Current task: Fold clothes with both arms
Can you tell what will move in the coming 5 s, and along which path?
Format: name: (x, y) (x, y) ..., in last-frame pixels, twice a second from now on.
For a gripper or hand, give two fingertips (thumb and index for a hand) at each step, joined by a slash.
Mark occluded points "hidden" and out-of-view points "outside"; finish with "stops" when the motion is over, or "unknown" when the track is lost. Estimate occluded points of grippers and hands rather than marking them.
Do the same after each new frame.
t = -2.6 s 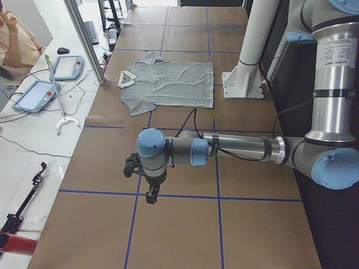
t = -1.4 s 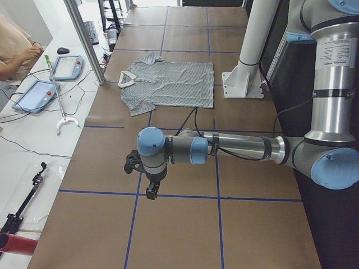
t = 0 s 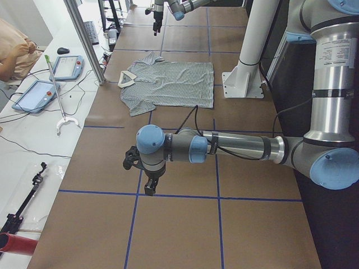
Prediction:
human hand on the left: (26, 45)/(30, 47) (26, 47)/(31, 48) (27, 50)/(32, 51) (28, 52)/(33, 54) stops
robot's left gripper: (153, 192)/(161, 172) (153, 192)/(161, 173) (153, 193)/(161, 174) (153, 193)/(161, 174) (153, 193)/(161, 174) (153, 193)/(161, 173) (153, 192)/(161, 173) (153, 192)/(161, 173) (153, 192)/(161, 172) (152, 190)/(161, 171) (150, 179)/(160, 161)
robot's right gripper: (157, 36)/(160, 33) (156, 49)/(159, 45) (154, 54)/(157, 50) (152, 55)/(155, 52) (153, 55)/(154, 53) (152, 55)/(152, 55) (147, 62)/(147, 62) (145, 69)/(145, 69) (144, 71)/(144, 71) (143, 73)/(145, 72) (141, 73)/(145, 70)

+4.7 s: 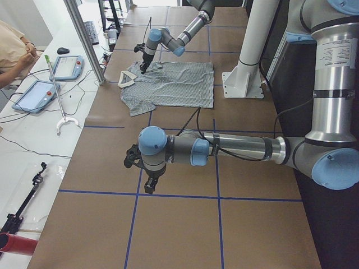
robot's left gripper: (153, 189)/(161, 170) (149, 170)/(159, 153) (140, 141)/(148, 125) (137, 123)/(141, 111) (135, 117)/(140, 108) (133, 117)/(137, 110) (131, 117)/(134, 112) (129, 117)/(132, 112) (130, 117)/(132, 113) (131, 115)/(131, 115) (134, 101)/(134, 101)
robot's right gripper: (143, 74)/(145, 73) (143, 70)/(148, 66) (153, 54)/(159, 51) (159, 42)/(165, 40) (162, 40)/(167, 38) stops

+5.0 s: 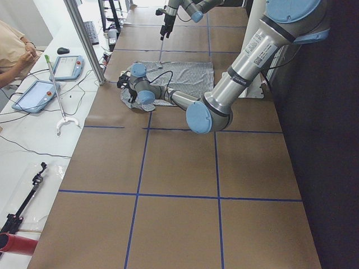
robot's left gripper: (134, 102)/(134, 102) (140, 91)/(140, 91) (139, 90)/(140, 90) (137, 89)/(137, 88) (140, 87)/(142, 84) (157, 84)/(159, 76) (164, 86)/(166, 78) (165, 87)/(167, 79) (165, 88)/(167, 79) (165, 88)/(167, 79) (176, 90)/(176, 81)
robot's right gripper: (163, 41)/(168, 39) (162, 41)/(168, 39) (162, 41)/(167, 39) (162, 41)/(167, 39) (162, 42)/(168, 40) (174, 51)/(180, 49) (199, 63)/(205, 59) (208, 66)/(213, 63) (209, 66)/(213, 63) (211, 64)/(211, 64) (212, 62)/(212, 62)

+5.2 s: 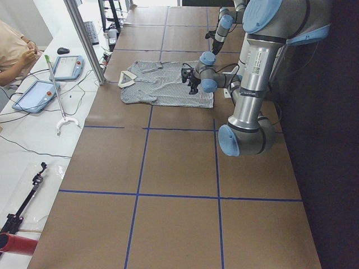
robot's left gripper: (189, 93)/(188, 85) (208, 104)/(206, 97) (213, 108)/(211, 101) (213, 108)/(212, 103) (213, 109)/(212, 104) (213, 106)/(213, 105) (213, 102)/(213, 102) (223, 97)/(223, 97) (225, 89)/(225, 89) (204, 86)/(204, 85) (174, 88)/(173, 88)
robot's right gripper: (212, 61)/(212, 60) (212, 59)/(212, 59) (212, 59)/(212, 59) (212, 59)/(212, 59) (212, 59)/(212, 59) (212, 59)/(212, 59) (213, 59)/(213, 59) (218, 57)/(218, 57) (215, 50)/(215, 50) (201, 47)/(201, 47) (178, 51)/(178, 51)

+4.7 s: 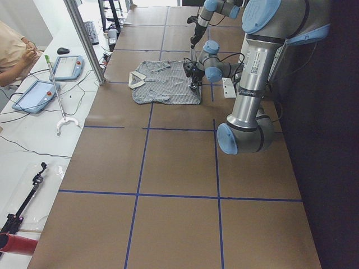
striped polo shirt: (168, 82) (163, 82) (158, 82) stops
robot's left gripper: (193, 86)/(193, 86) (162, 91)/(162, 91) (146, 96)/(146, 96) (141, 100)/(141, 100) (140, 101)/(140, 101) (140, 101)/(140, 100) (140, 100)/(140, 98) (143, 100)/(142, 89) (151, 93)/(151, 81) (153, 91)/(152, 77) (153, 91)/(152, 77)
robot's right gripper: (194, 48)/(194, 48) (170, 51)/(170, 51) (154, 55)/(154, 55) (148, 58)/(148, 58) (147, 59)/(147, 58) (148, 61)/(148, 61) (145, 62)/(149, 59) (144, 60)/(152, 56) (163, 59)/(170, 55) (170, 60)/(177, 57) (172, 60)/(178, 58)

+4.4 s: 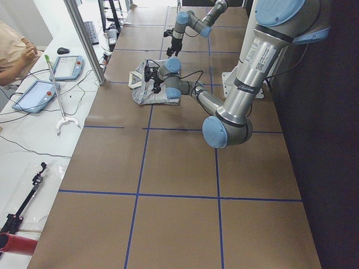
striped polo shirt: (156, 82) (156, 82) (156, 82) (156, 82) (157, 81) (164, 80) (180, 77) (193, 75) stops
robot's left gripper: (153, 91)/(152, 78) (153, 91)/(152, 77) (153, 91)/(152, 77) (153, 91)/(152, 78) (153, 91)/(152, 78) (153, 90)/(152, 77) (155, 87)/(154, 74) (175, 86)/(172, 74) (191, 96)/(188, 86) (193, 100)/(190, 92) (191, 102)/(188, 94)
robot's right gripper: (170, 60)/(177, 57) (171, 61)/(178, 58) (173, 61)/(179, 59) (176, 63)/(180, 61) (179, 61)/(179, 61) (196, 58)/(196, 58) (225, 57)/(225, 56) (216, 55)/(220, 52) (190, 42)/(198, 41) (186, 40)/(193, 38) (185, 41)/(193, 39)

